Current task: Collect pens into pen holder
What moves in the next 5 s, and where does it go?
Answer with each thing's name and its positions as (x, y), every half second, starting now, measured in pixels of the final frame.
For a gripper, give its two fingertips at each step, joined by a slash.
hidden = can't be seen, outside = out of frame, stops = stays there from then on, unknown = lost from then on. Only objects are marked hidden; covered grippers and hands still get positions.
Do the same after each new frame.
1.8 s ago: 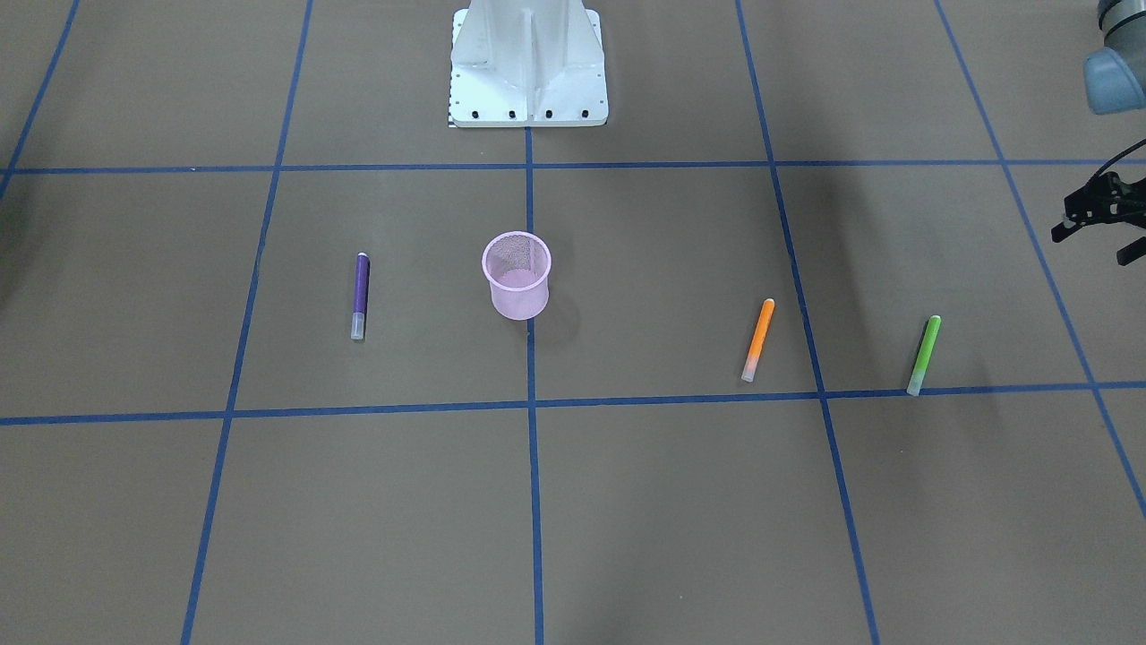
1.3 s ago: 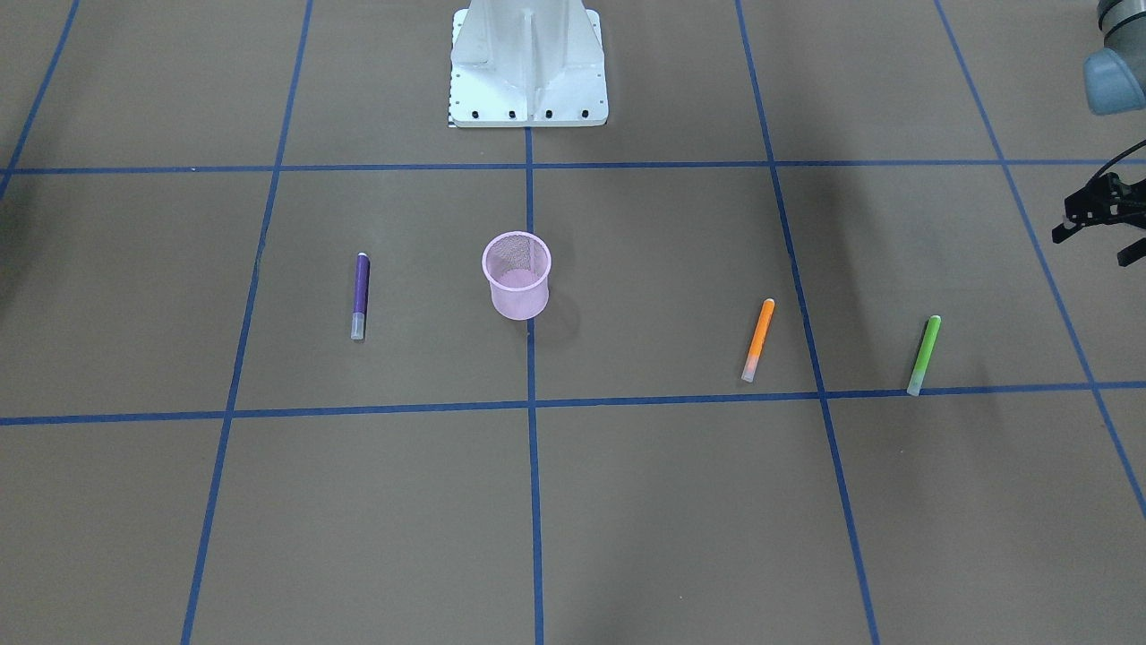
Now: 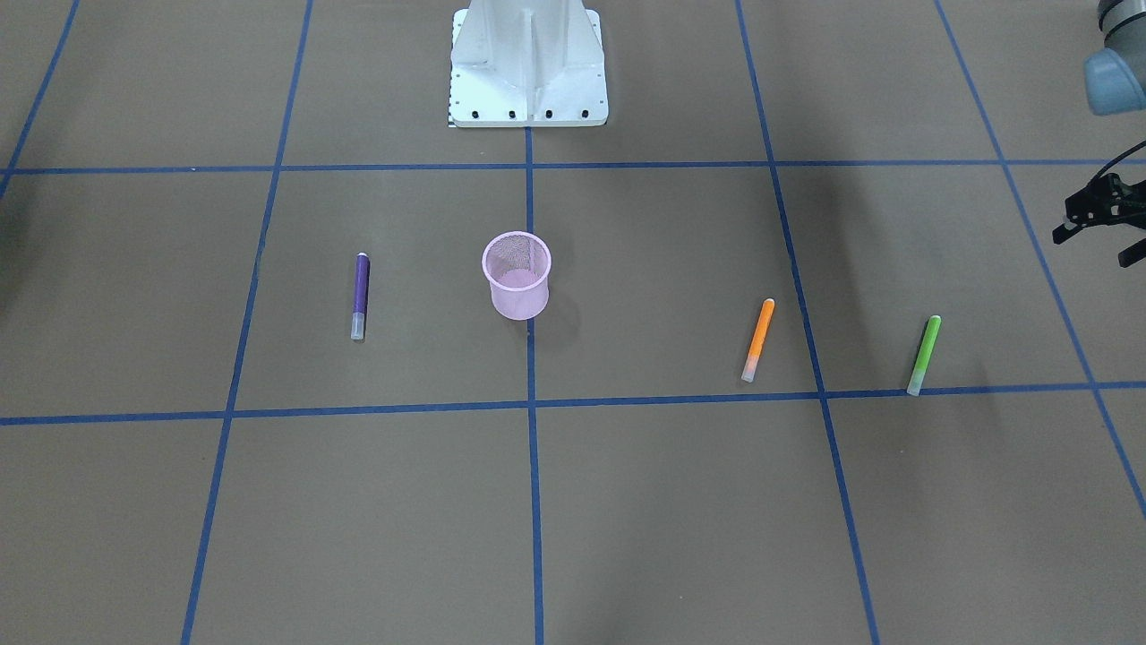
yellow pen: hidden hidden hidden hidden hidden (471, 242) (490, 249) (508, 256) (511, 266) (515, 275) (516, 278)
robot's left gripper: (1118, 263)/(1057, 241) (1117, 264)/(1055, 241) (1105, 273)/(1043, 245) (1004, 303)/(952, 276) (948, 331)/(894, 302) (933, 339)/(879, 311) (940, 348)/(884, 319) (946, 354)/(890, 327) (955, 363)/(899, 333) (955, 385)/(905, 355) (950, 379)/(909, 354)
robot's right gripper: outside outside outside (30, 357)/(13, 362) (311, 297)/(297, 300) (470, 245)/(457, 248) (510, 244)/(498, 247) (510, 256)/(498, 258) (525, 226)/(469, 239) (438, 242)/(367, 256) (322, 272)/(247, 281)

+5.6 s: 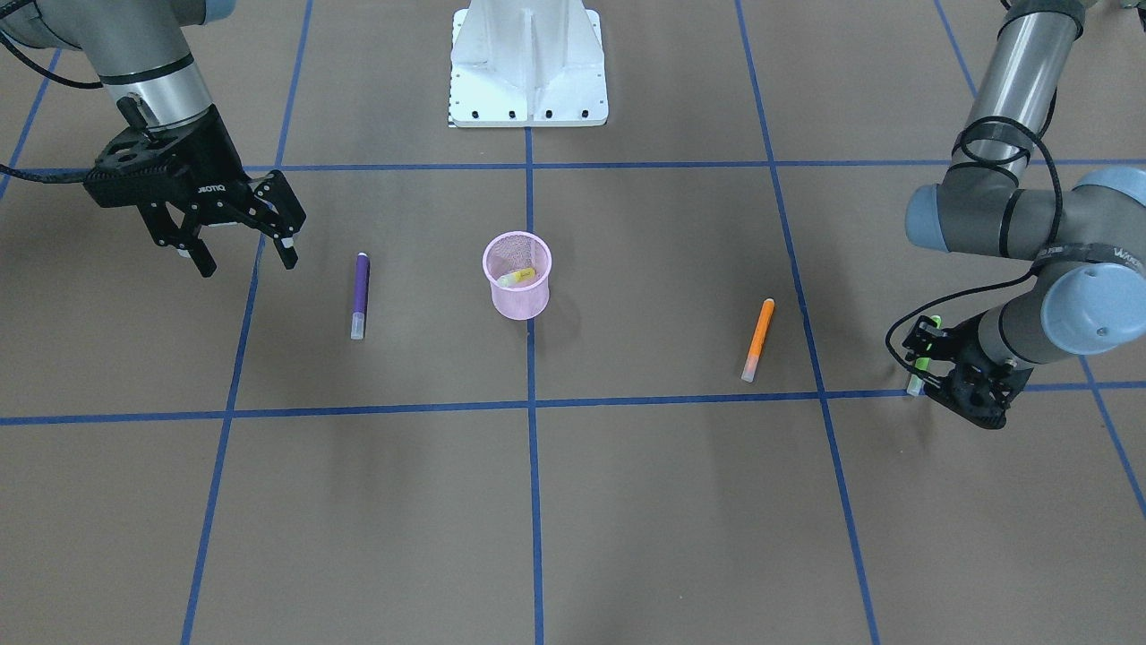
green pen: (924, 355) (924, 355) (924, 355) (911, 352) (846, 343) (683, 324) (532, 306) (527, 295) (522, 285) (518, 275) (518, 274)
robot's left gripper: (946, 378)/(910, 356) (937, 378)/(904, 357) (932, 375)/(905, 359) (922, 369)/(912, 363) (862, 359)/(850, 353) (659, 328)/(647, 320) (525, 313)/(516, 305) (506, 299)/(497, 290) (490, 269)/(480, 261) (495, 268)/(471, 249) (579, 285)/(528, 248)
robot's right gripper: (291, 267)/(216, 275) (286, 266)/(210, 274) (285, 267)/(210, 274) (281, 263)/(205, 271) (262, 265)/(185, 273) (235, 280)/(156, 286) (232, 285)/(152, 291) (232, 289)/(152, 294) (235, 300)/(158, 307) (239, 298)/(162, 306) (275, 300)/(206, 306)

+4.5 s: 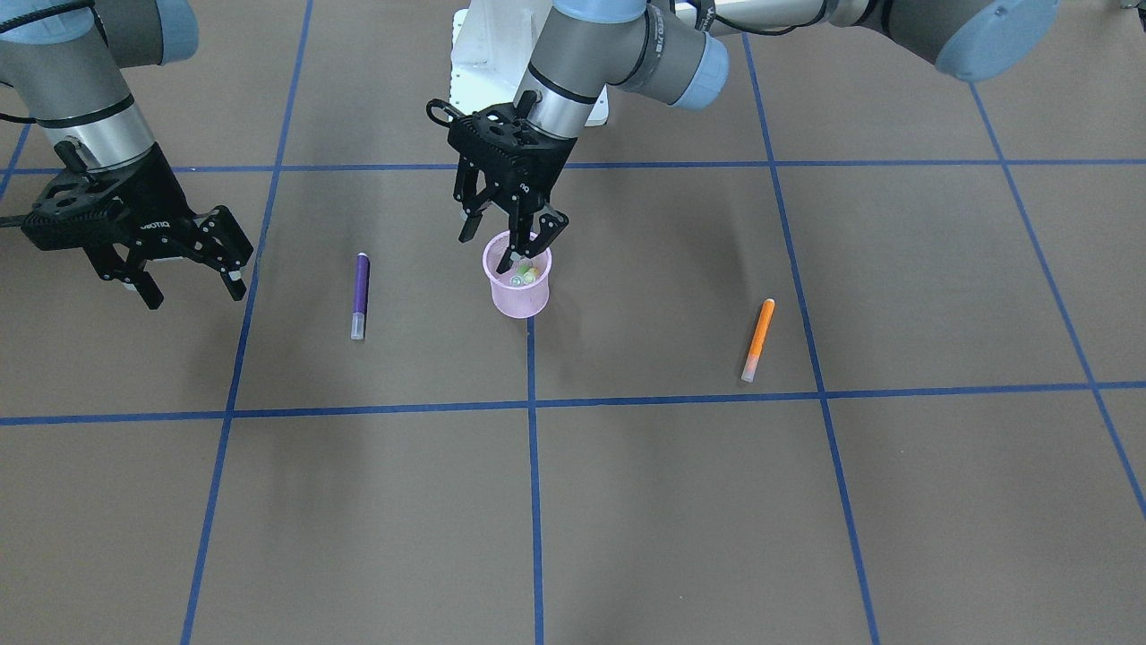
purple pen: (360, 296) (360, 296) (360, 296) (360, 296) (360, 296) (360, 296) (360, 296) (360, 296) (373, 287) (418, 270) (483, 247)
robot's left gripper: (496, 269)/(471, 248) (584, 286)/(533, 250) (736, 314)/(677, 280) (769, 315)/(707, 282) (774, 315)/(711, 282) (776, 314)/(712, 281) (779, 310)/(715, 278) (781, 310)/(717, 277) (780, 309)/(716, 276) (779, 313)/(715, 278) (777, 330)/(716, 295)
robot's right gripper: (239, 298)/(162, 306) (279, 299)/(210, 305) (341, 288)/(279, 294) (374, 285)/(317, 289) (371, 302)/(324, 304) (377, 311)/(340, 315) (381, 308)/(349, 311) (370, 308)/(356, 309) (379, 299)/(366, 300) (425, 269)/(411, 272) (495, 246)/(481, 251)

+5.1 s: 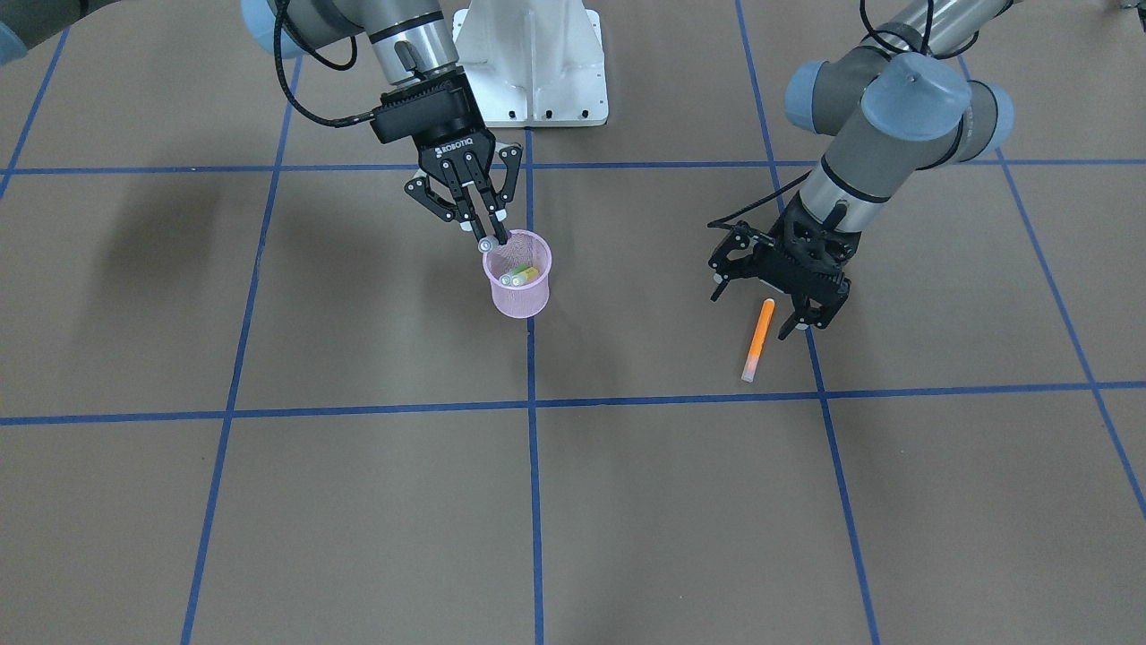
purple pen: (494, 244) (503, 261) (512, 278) stops
orange pen: (757, 340) (757, 340) (757, 340) hidden hidden hidden hidden (757, 340) (757, 340) (726, 335) (667, 324)
robot's left gripper: (777, 334)/(716, 298) (779, 342)/(718, 306) (787, 342)/(727, 307) (824, 336)/(764, 309) (811, 348)/(752, 321) (777, 370)/(727, 345) (775, 362)/(730, 339) (775, 358)/(737, 339) (771, 356)/(743, 343) (757, 347)/(748, 342) (685, 336)/(674, 331)
robot's right gripper: (502, 245)/(488, 250) (510, 253)/(496, 256) (513, 249)/(469, 260) (451, 239)/(382, 257) (303, 276)/(236, 286) (239, 281)/(176, 285) stops

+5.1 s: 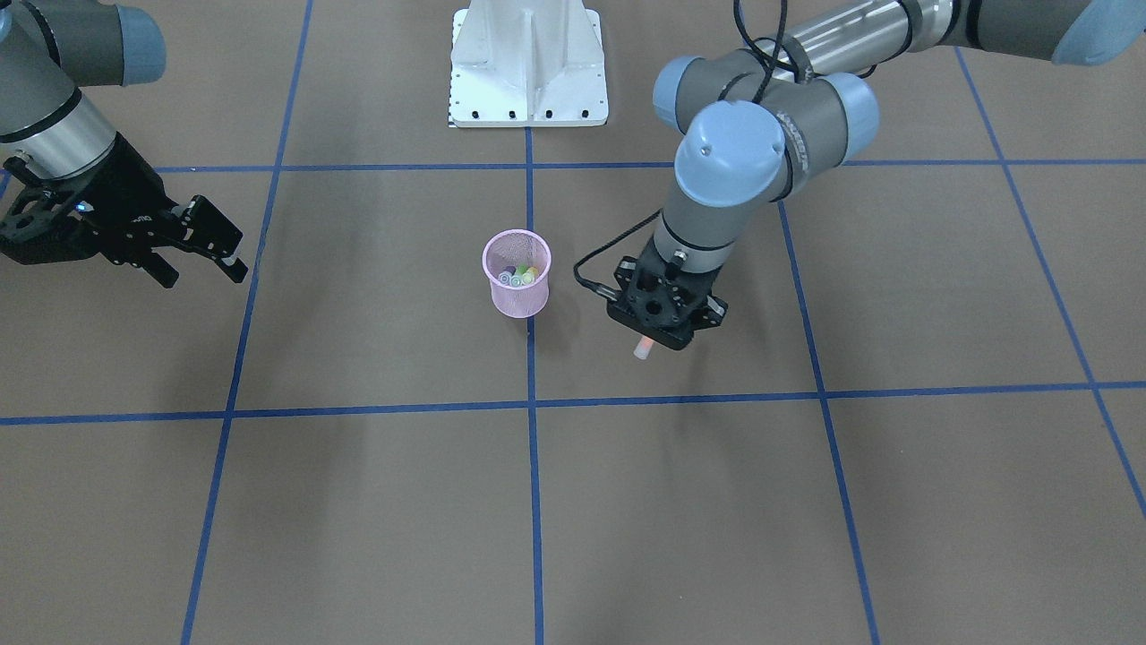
orange pen: (657, 322) (560, 296) (532, 279) (514, 265) (496, 251) (500, 255) stops
robot's left gripper: (663, 330)/(652, 325) (563, 301)/(552, 294) (505, 281)/(495, 275) (496, 266)/(485, 260) (496, 257)/(487, 251) (496, 251)/(487, 246) (513, 255)/(485, 238) (586, 259)/(533, 230) (828, 308)/(764, 284) (1030, 278)/(964, 266) (1129, 266)/(1064, 260)
robot's right gripper: (242, 278)/(178, 283) (240, 279)/(176, 284) (239, 280)/(175, 285) (239, 280)/(175, 285) (240, 281)/(176, 286) (239, 282)/(175, 287) (238, 284)/(174, 288) (204, 300)/(139, 302) (74, 333)/outside outside outside

